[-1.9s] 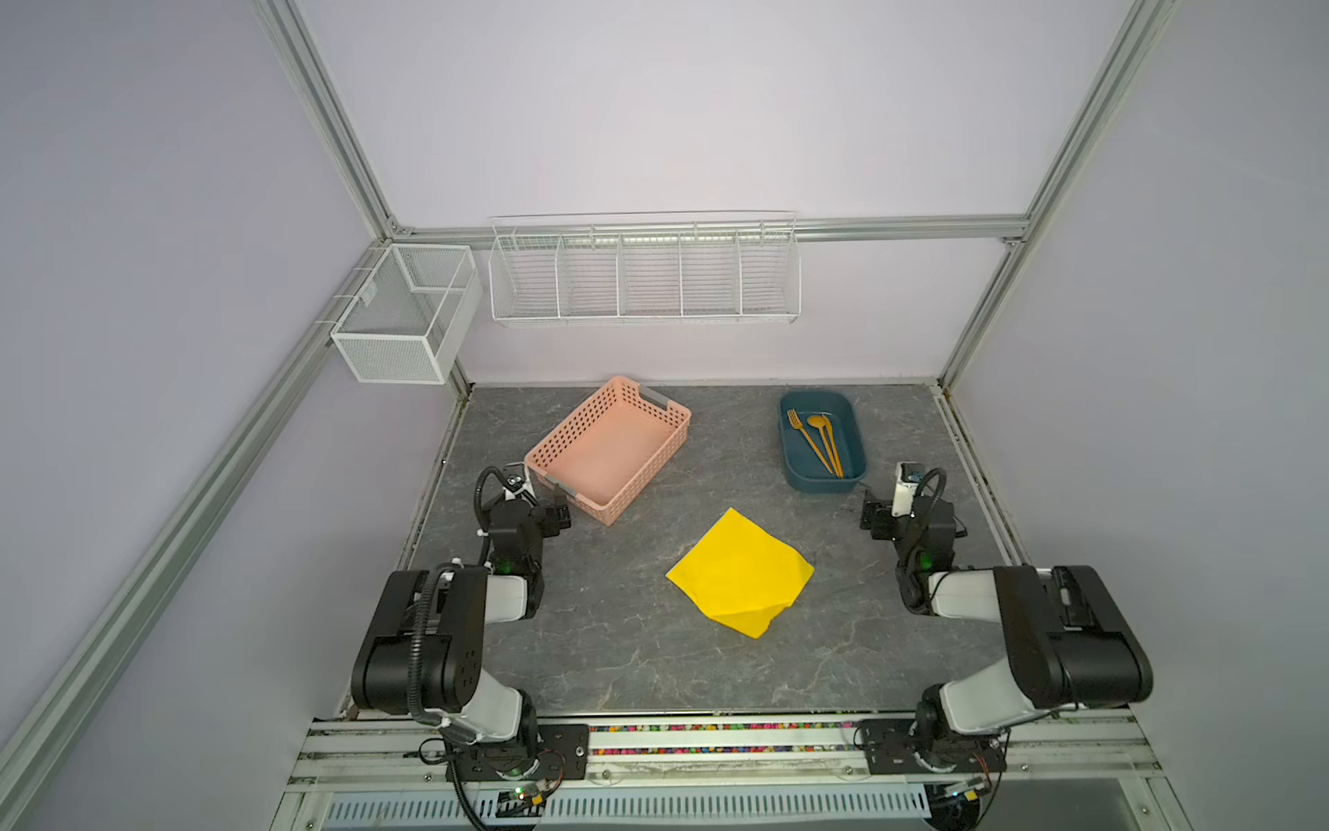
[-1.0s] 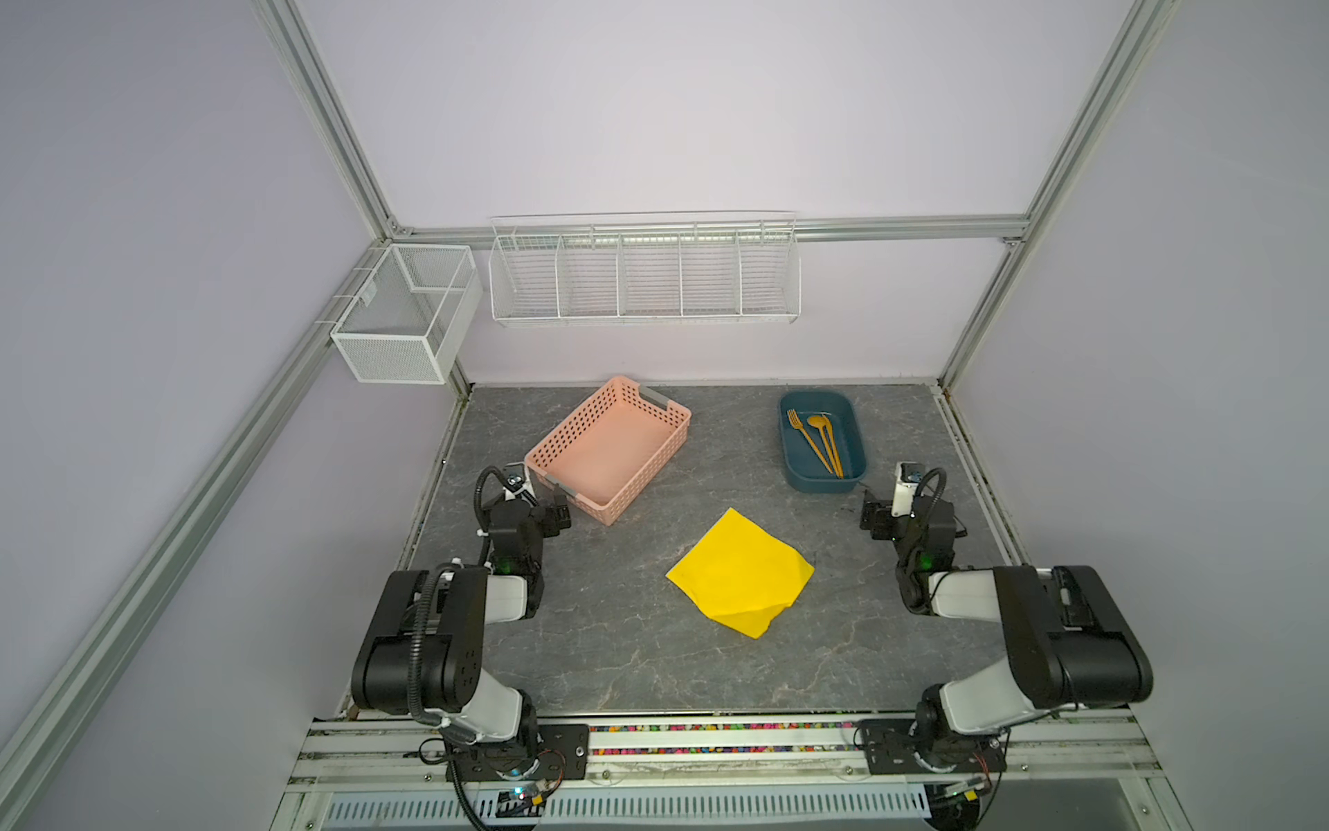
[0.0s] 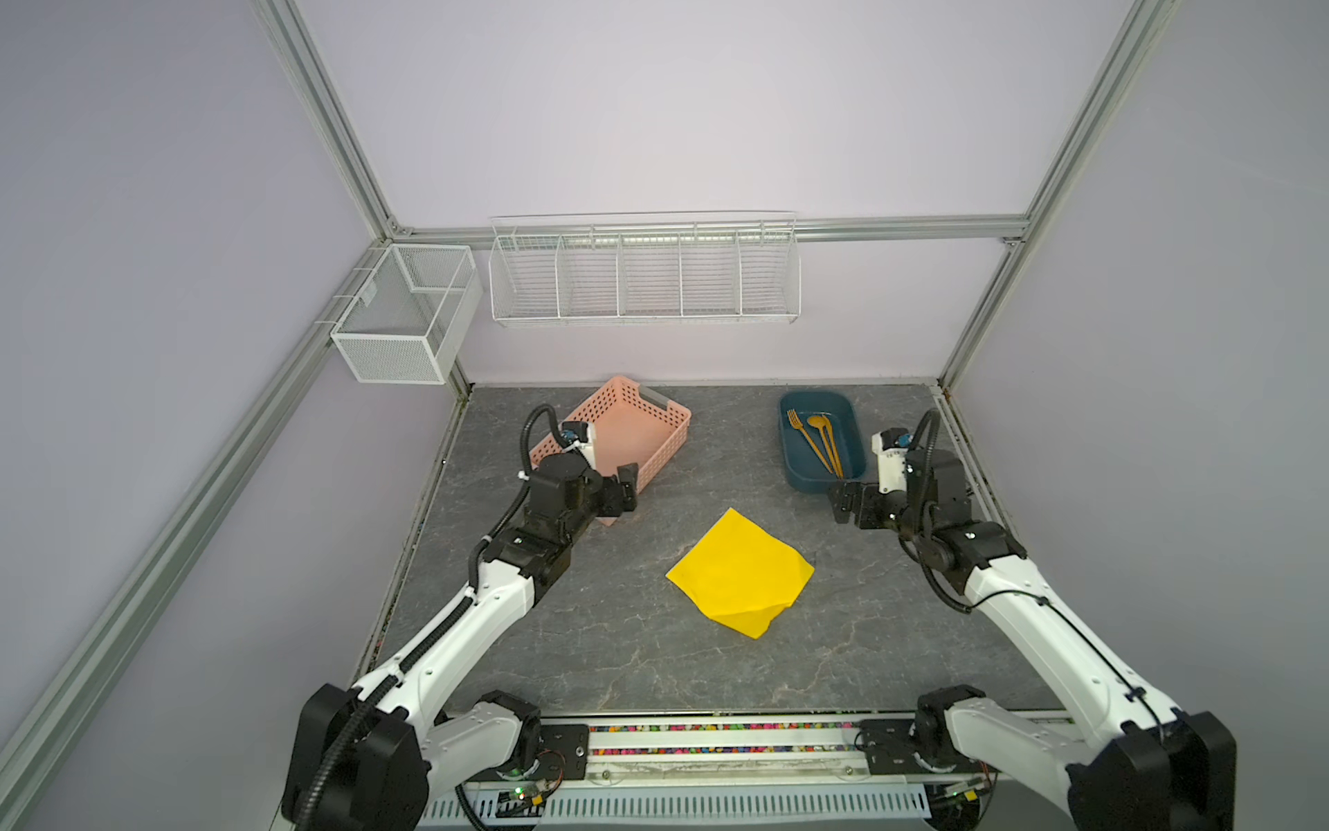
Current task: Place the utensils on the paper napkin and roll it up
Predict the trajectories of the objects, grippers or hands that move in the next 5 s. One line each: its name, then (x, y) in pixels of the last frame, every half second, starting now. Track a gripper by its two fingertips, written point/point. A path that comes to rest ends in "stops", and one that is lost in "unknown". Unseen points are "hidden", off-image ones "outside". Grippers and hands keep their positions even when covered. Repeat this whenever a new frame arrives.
left gripper: (631, 467)/(633, 507) (716, 536)/(714, 557) (723, 559)/(718, 575) (713, 576)/(707, 589) (706, 578)/(699, 591) (694, 573)/(688, 587) (685, 575)/(679, 589) (688, 570)/(682, 585) (701, 583)/(694, 596) (710, 589)/(702, 600) (711, 576)/(703, 588)
right gripper: (835, 488)/(835, 519) (785, 553)/(800, 578) (755, 594)/(771, 609) (752, 610)/(766, 621) (751, 618)/(764, 628) (740, 621)/(752, 629) (740, 605)/(753, 616) (746, 590)/(760, 601) (748, 594)/(761, 604) (758, 576)/(770, 588) (782, 522)/(796, 537)

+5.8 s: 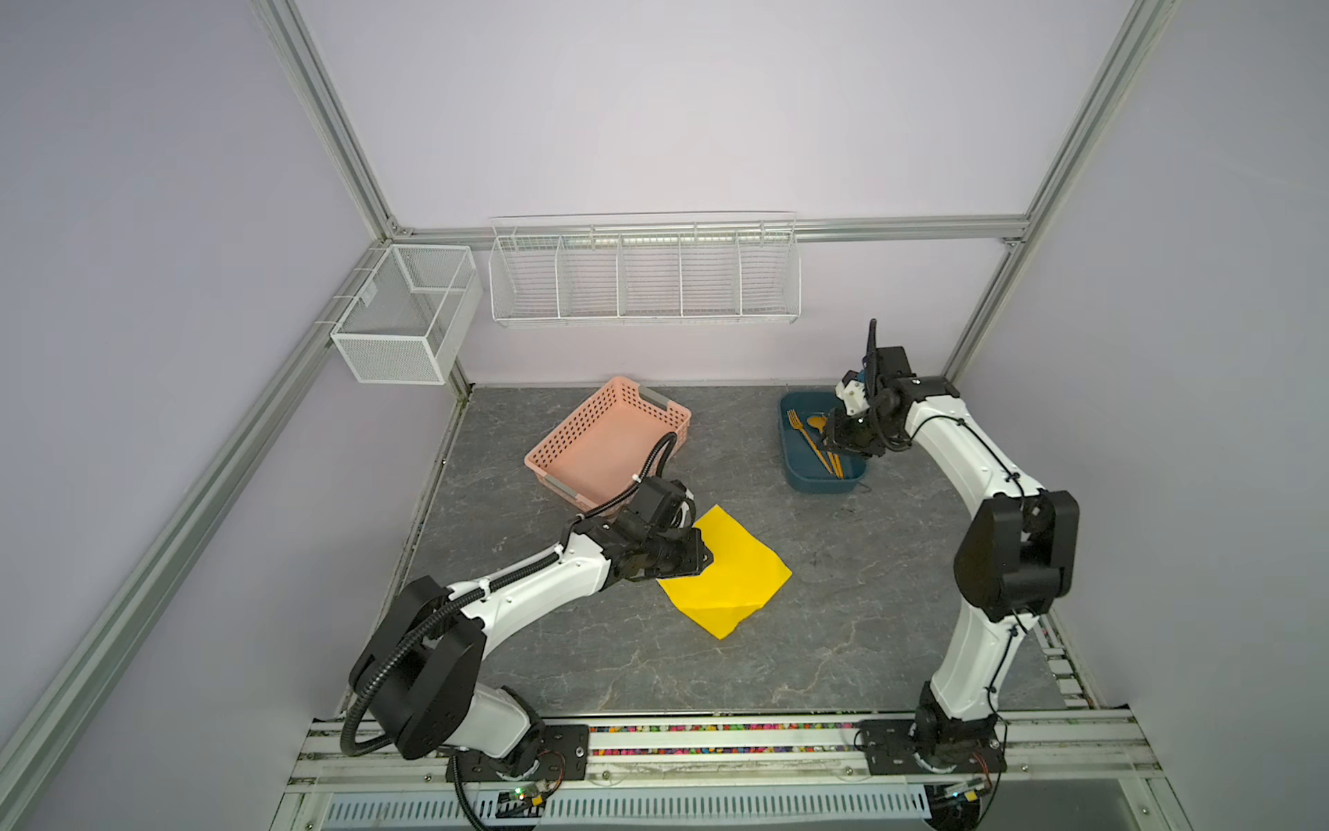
right gripper: (822, 434)/(837, 455) (780, 465)/(808, 479) (766, 482)/(798, 490) (759, 480)/(792, 489) (779, 461)/(807, 470) (807, 440)/(827, 450) stops

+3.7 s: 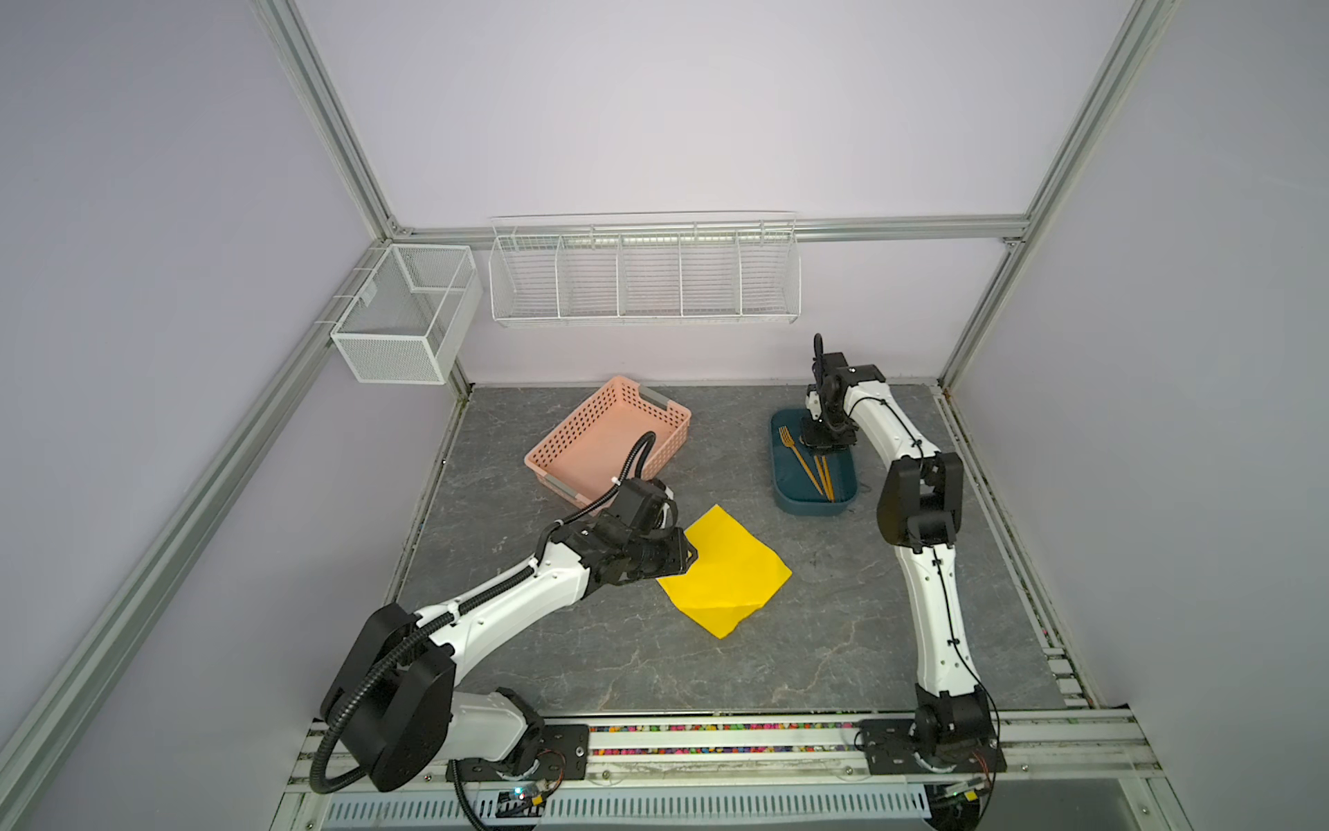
orange spoon: (816, 465) (816, 465) (816, 465) (816, 465) (816, 461) (810, 440) (797, 444) (784, 447) (777, 450) stops
left gripper: (696, 553)/(689, 569) (696, 552)/(689, 568) (696, 551)/(689, 568) (696, 551)/(689, 567) (698, 544)/(689, 561) (714, 501)/(698, 532) (726, 481)/(714, 512) (737, 461)/(730, 492) (748, 452)/(745, 481) (761, 460)/(759, 484) (774, 468)/(773, 487)
right gripper: (806, 443)/(822, 451) (806, 444)/(821, 451) (806, 446)/(819, 451) (808, 447)/(816, 451) (810, 443)/(818, 447) (808, 426)/(814, 432) (795, 429)/(800, 436) (782, 432)/(785, 440) (774, 436)/(776, 444) stops

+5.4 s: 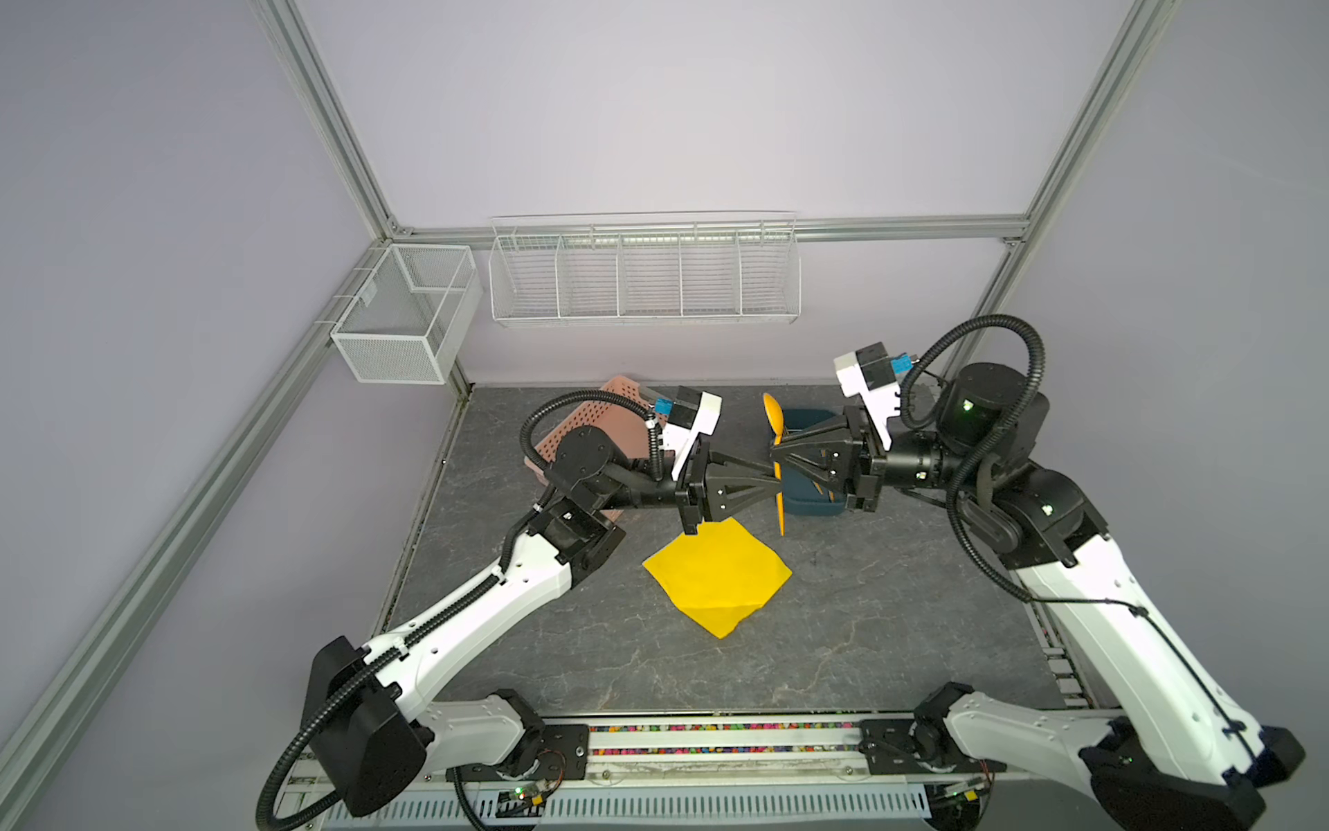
orange spoon: (777, 459) (777, 459) (779, 457) (769, 454) (755, 456) (722, 484) (696, 510) (698, 527) (701, 544) (702, 556) (702, 559)
left gripper: (781, 474)/(781, 486) (783, 478)/(783, 484) (783, 478)/(783, 484) (774, 472)/(774, 478) (760, 473)/(760, 479) (726, 499)/(726, 509) (700, 522)/(700, 534) (702, 535)/(700, 545) (703, 547)/(700, 556) (704, 557)/(699, 565) (704, 561)/(698, 569)
right gripper: (773, 447)/(775, 455) (773, 447)/(775, 455) (773, 445)/(775, 457) (797, 445)/(792, 467) (816, 449)/(809, 479) (815, 468)/(823, 498) (814, 485)/(835, 513) stops

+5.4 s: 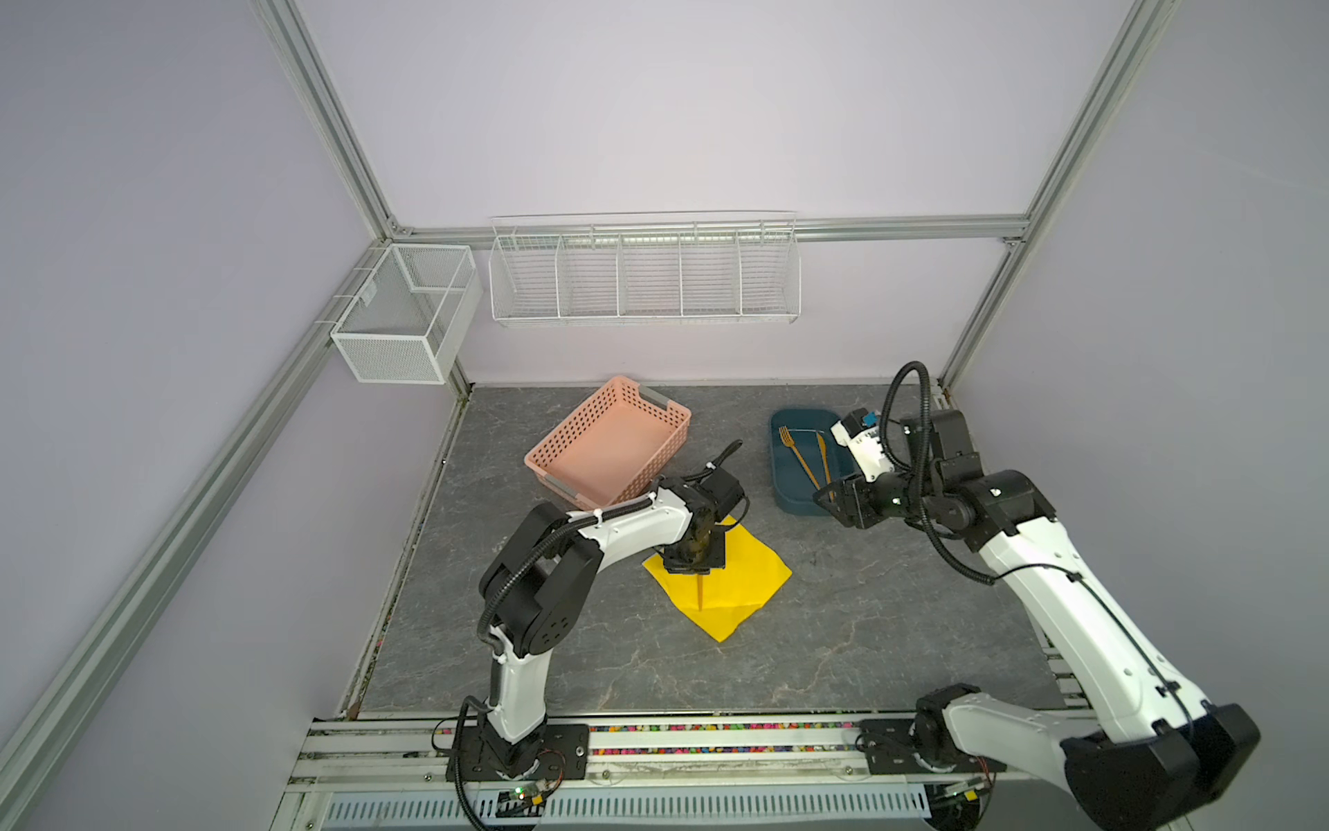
left gripper: (704, 561)/(698, 569) (706, 561)/(696, 569) (708, 560)/(695, 568) (711, 559)/(693, 567) (713, 558)/(691, 567) (714, 554)/(689, 563) (709, 538)/(689, 550) (705, 522)/(688, 538) (697, 511)/(682, 529) (679, 517)/(662, 536) (677, 518)/(660, 537)
right gripper: (814, 492)/(837, 517) (816, 492)/(837, 517) (817, 492)/(838, 517) (818, 492)/(839, 517) (818, 492)/(839, 517) (818, 492)/(838, 517) (816, 490)/(836, 513) (815, 488)/(834, 510) (812, 481)/(830, 500) (799, 457)/(819, 471) (791, 451)/(810, 460)

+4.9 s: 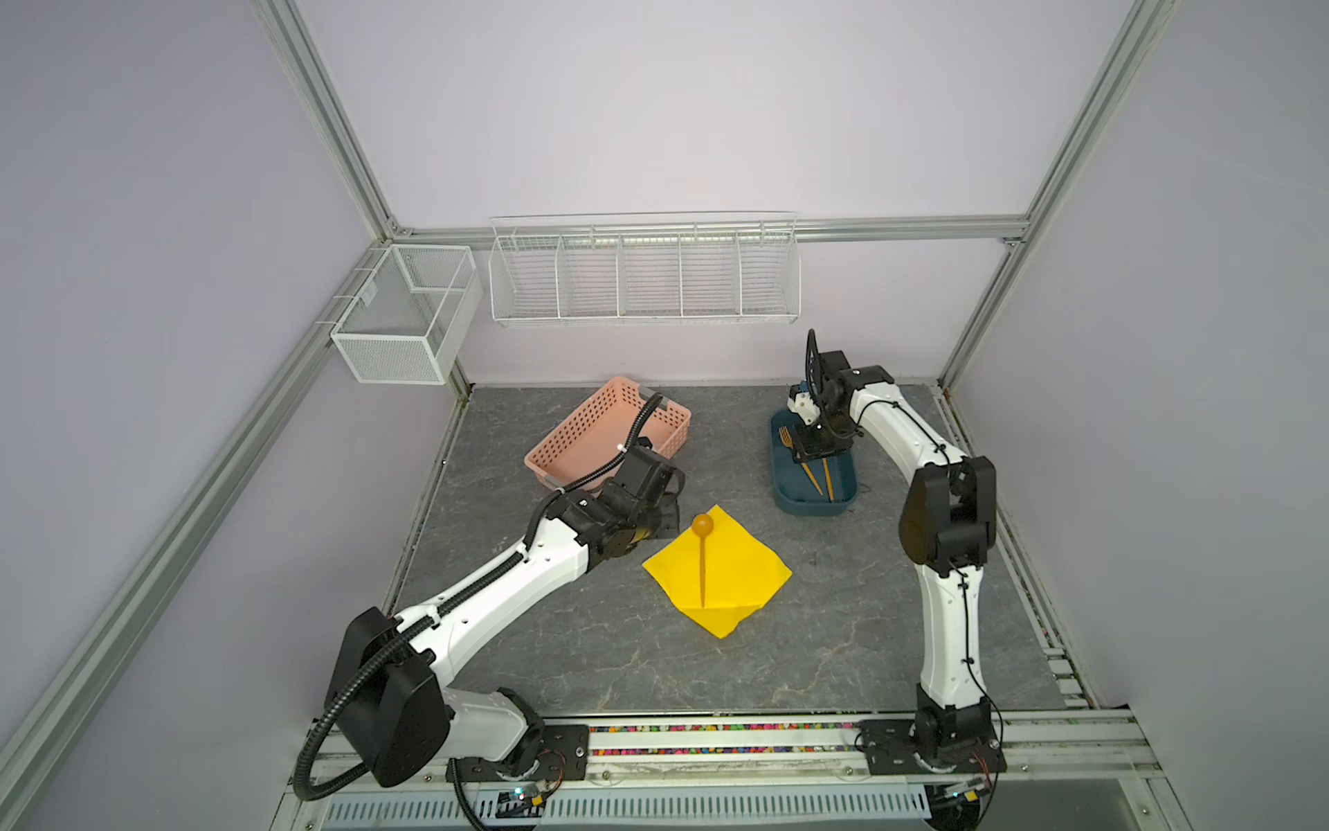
orange fork: (802, 461) (802, 461) (802, 461) (802, 461) (802, 461) (802, 462) (804, 461) (803, 460) (780, 493) (756, 527) (737, 544)
left gripper: (677, 517)/(660, 536) (676, 521)/(659, 540) (670, 528)/(654, 547) (668, 530)/(651, 549) (666, 534)/(649, 551) (664, 536)/(647, 553) (660, 538)/(643, 557) stops
right gripper: (791, 451)/(812, 461) (789, 451)/(806, 457) (790, 451)/(805, 457) (791, 453)/(804, 455) (792, 453)/(803, 454) (794, 453)/(802, 453) (798, 452)/(806, 452) (795, 449)/(803, 449) (772, 482)/(781, 482) (750, 515)/(758, 515) (733, 534)/(741, 534)

